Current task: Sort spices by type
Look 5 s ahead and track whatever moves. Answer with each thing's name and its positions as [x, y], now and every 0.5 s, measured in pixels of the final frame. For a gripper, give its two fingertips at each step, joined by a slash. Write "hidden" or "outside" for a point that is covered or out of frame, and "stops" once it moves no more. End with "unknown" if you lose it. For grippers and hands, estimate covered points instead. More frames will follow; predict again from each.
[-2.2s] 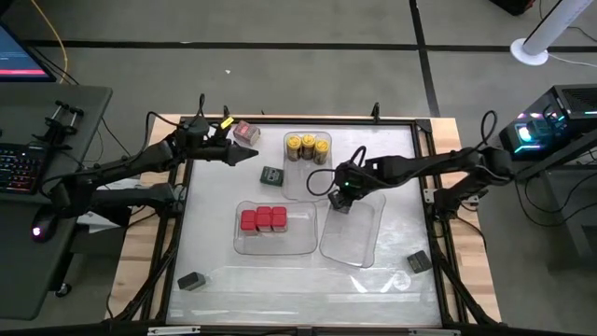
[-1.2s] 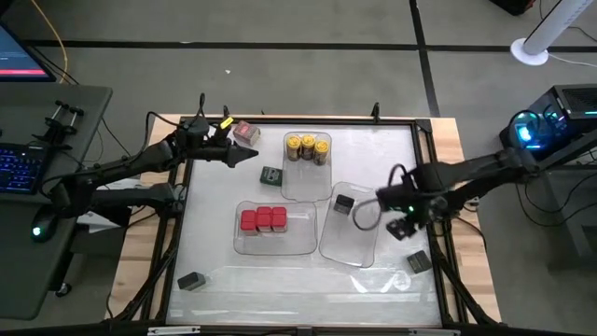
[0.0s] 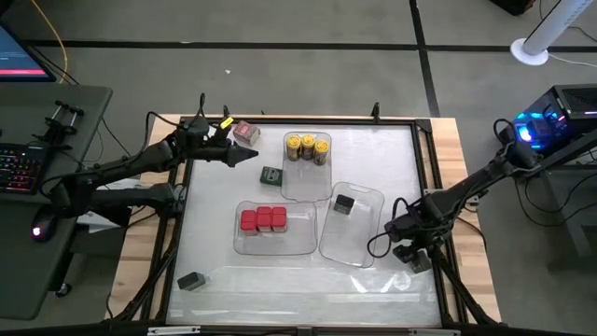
dark green spice box: [419, 262] [424, 263] [396, 235] [353, 224] [343, 218] [336, 217] [334, 215] [334, 214] [333, 212] hidden hidden
robot's right gripper: [416, 267]/[429, 259] [425, 266]/[431, 262] [393, 224]/[399, 222] [358, 222]/[361, 216] [348, 215]/[350, 208] [344, 215]/[346, 207] [341, 213]/[343, 204] [342, 216]/[345, 202] [344, 217]/[345, 205] [344, 221]/[345, 221] [341, 211]/[341, 211]

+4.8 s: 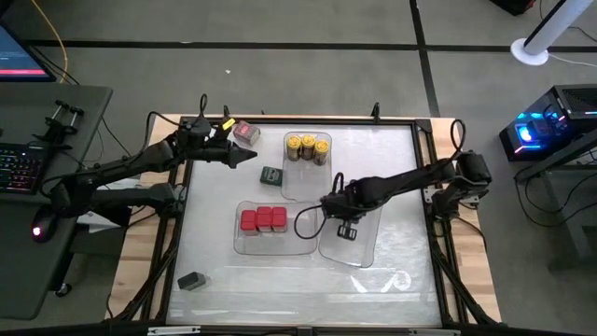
robot's left gripper: [257, 154]/[257, 154] [257, 154]/[257, 154] [257, 154]/[257, 154] [257, 153]/[257, 153] [256, 151]/[256, 151] [256, 157]/[256, 158] [260, 162]/[260, 175] [263, 174]/[263, 174] [263, 176]/[263, 176] [259, 176]/[259, 176] [256, 172]/[256, 172]
robot's right gripper: [346, 215]/[346, 214] [341, 208]/[341, 208] [361, 209]/[361, 209] [353, 199]/[353, 199] [362, 195]/[362, 195] [351, 174]/[351, 174] [352, 172]/[352, 172] [352, 169]/[352, 169] [349, 168]/[349, 168] stops

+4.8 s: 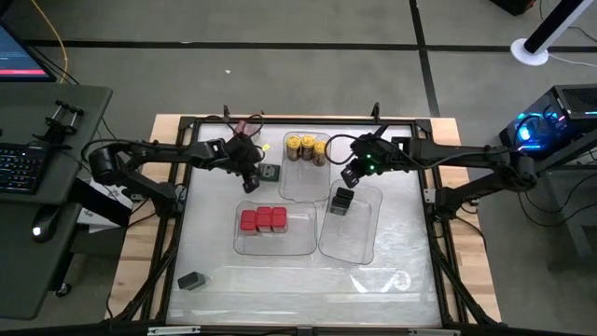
dark green spice box: [269, 173] [259, 172] [251, 174] [246, 178] [243, 180] [243, 180] [244, 180] stops
robot's left gripper: [257, 175]/[257, 175] [250, 175]/[250, 175] [241, 177]/[241, 177] [234, 182]/[234, 182] [223, 178]/[223, 178] [218, 194]/[218, 194] [230, 187]/[230, 187] [236, 182]/[236, 182] [242, 168]/[245, 173] [233, 165]/[241, 180] [242, 161]/[251, 177]
robot's right gripper: [346, 166]/[346, 166] [336, 168]/[336, 168] [333, 168]/[333, 168] [329, 170]/[329, 170] [291, 154]/[291, 154] [263, 152]/[263, 152] [261, 160]/[261, 160] [260, 158]/[260, 158] [285, 134]/[285, 134] [312, 146]/[312, 146] [337, 159]/[337, 159]

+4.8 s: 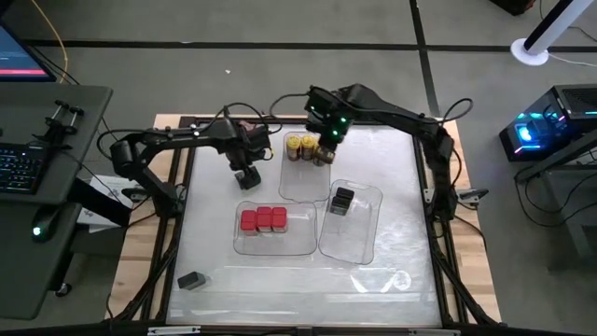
dark green spice box: [248, 177] [248, 178] [248, 179] [248, 169] [266, 145] [310, 154] [318, 155] [319, 146] [325, 159] [343, 208] [341, 216]
robot's left gripper: [241, 167]/[250, 182] [241, 167]/[249, 182] [241, 172]/[249, 187] [243, 166]/[248, 176] [262, 140]/[267, 155] [295, 147]/[298, 163] [309, 151]/[310, 167] [307, 148]/[309, 166] [262, 137]/[268, 155] [247, 127]/[259, 140] [247, 127]/[258, 140]
robot's right gripper: [322, 150]/[322, 150] [349, 170]/[349, 170] [347, 168]/[347, 168] [345, 165]/[345, 165] [320, 138]/[321, 137] [304, 150]/[311, 150] [306, 155]/[314, 155] [310, 153]/[313, 153] [330, 140]/[333, 139] [350, 215]/[353, 211] [337, 214]/[339, 207]

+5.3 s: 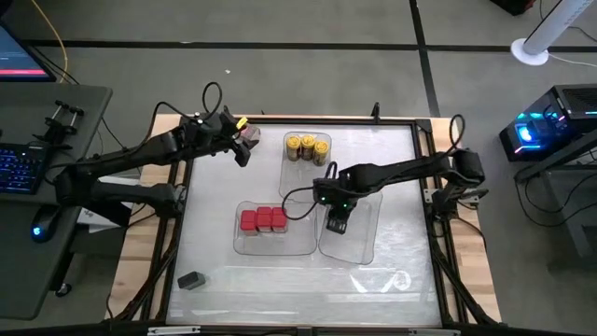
dark green spice box: [191, 281] [191, 281] [191, 281] [191, 281] [191, 281] [191, 281] [191, 281] [191, 281] hidden hidden [197, 266]
robot's left gripper: [247, 127]/[258, 140] [247, 127]/[258, 140] [245, 129]/[256, 142] [241, 135]/[252, 148] [241, 135]/[252, 148] [241, 135]/[252, 148] [222, 198]/[228, 211] [192, 250]/[194, 269] [181, 273]/[185, 292] [186, 271]/[192, 289] [190, 279]/[192, 285]
robot's right gripper: [334, 217]/[336, 209] [329, 219]/[332, 207] [334, 213]/[335, 198] [360, 203]/[360, 203] [352, 194]/[352, 194] [358, 197]/[358, 197] [355, 180]/[355, 180] [352, 171]/[352, 171] [351, 171]/[351, 171] stops

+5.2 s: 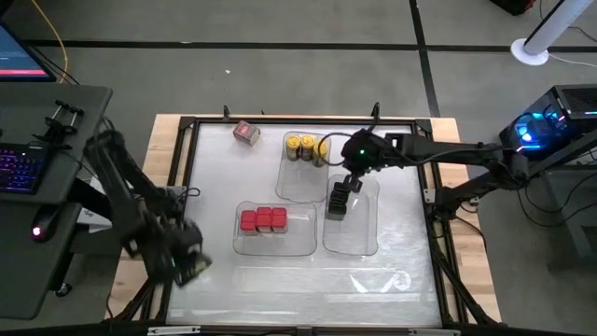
dark green spice box: [197, 266] [271, 180] [354, 186] [349, 214] [342, 225] [335, 223] stops
robot's left gripper: [191, 262]/[194, 268] [259, 180]/[260, 186] [344, 178]/[342, 185] [350, 218]/[348, 225] [336, 219]/[335, 225] [330, 219]/[329, 225] [329, 214]/[326, 224] [330, 206]/[328, 219] [301, 156]/[303, 167] [243, 126]/[248, 128] [242, 129]/[242, 129]
robot's right gripper: [343, 166]/[343, 166] [348, 136]/[348, 136] [370, 120]/[370, 120] [374, 127]/[374, 127] [367, 134]/[367, 134] [353, 143]/[353, 143] [367, 145]/[367, 145] [375, 154]/[375, 154] [375, 160]/[375, 160] [373, 150]/[373, 150] [358, 157]/[358, 157]

